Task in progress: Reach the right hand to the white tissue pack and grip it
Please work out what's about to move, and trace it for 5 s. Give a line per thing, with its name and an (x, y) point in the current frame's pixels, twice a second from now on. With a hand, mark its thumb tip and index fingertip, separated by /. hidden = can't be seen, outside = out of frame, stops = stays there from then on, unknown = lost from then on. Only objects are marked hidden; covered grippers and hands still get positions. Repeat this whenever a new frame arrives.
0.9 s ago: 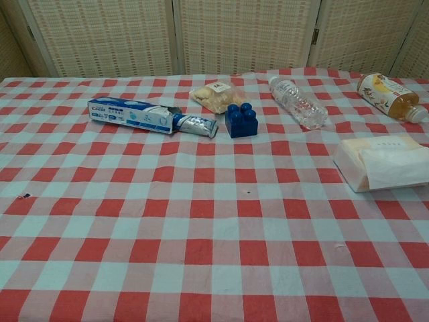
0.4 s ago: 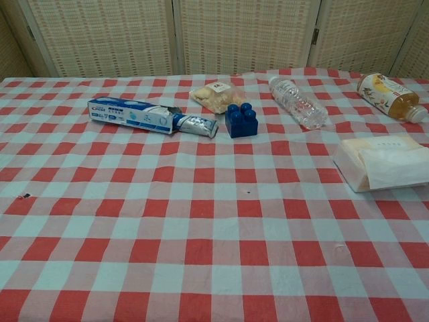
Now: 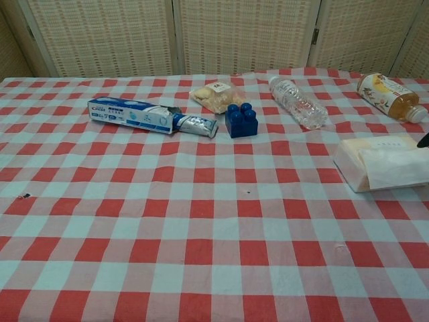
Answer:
white tissue pack: (384, 163) (384, 163) (386, 164) (389, 163) (393, 166) (394, 173) (396, 179) (400, 185) stops
right black robot hand: (428, 196)/(418, 146) (415, 199)/(385, 152) (406, 191)/(393, 166) (409, 172)/(403, 161) (414, 168)/(410, 160) (416, 179)/(412, 172) (421, 183)/(417, 176) (428, 197)/(418, 183) (428, 179)/(425, 171) (428, 150)/(428, 141) outside

